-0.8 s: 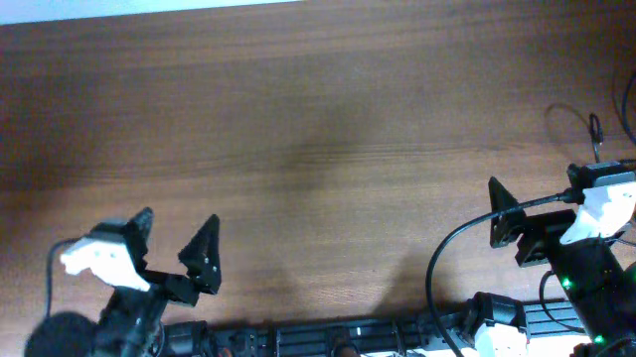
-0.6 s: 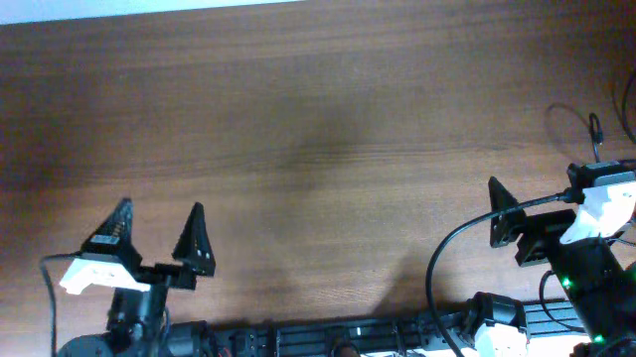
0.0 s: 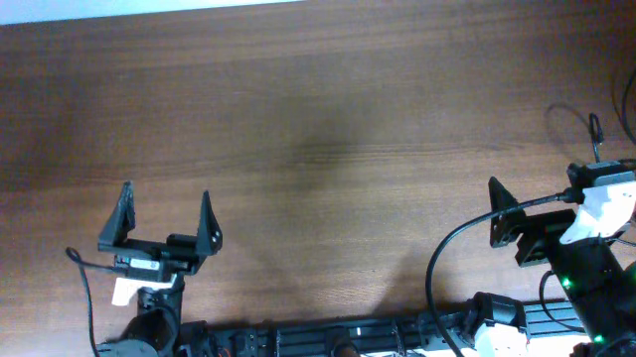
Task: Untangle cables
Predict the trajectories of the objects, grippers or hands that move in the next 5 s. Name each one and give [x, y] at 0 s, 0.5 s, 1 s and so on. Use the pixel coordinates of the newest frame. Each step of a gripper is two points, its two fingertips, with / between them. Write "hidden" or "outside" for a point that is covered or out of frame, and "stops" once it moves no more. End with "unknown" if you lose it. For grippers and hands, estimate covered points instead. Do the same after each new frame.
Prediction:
left gripper: [128, 181]/[206, 190] [134, 184]/[203, 183] [146, 195]/[207, 194] stops
right gripper: [492, 178]/[572, 165] [492, 178]/[572, 165] [492, 178]/[572, 165] [492, 178]/[572, 165] [493, 177]/[573, 165] [495, 173]/[575, 162] [487, 159]/[564, 151] [464, 159]/[526, 152] [440, 165]/[497, 156] [436, 169]/[492, 161] [431, 174]/[486, 163]

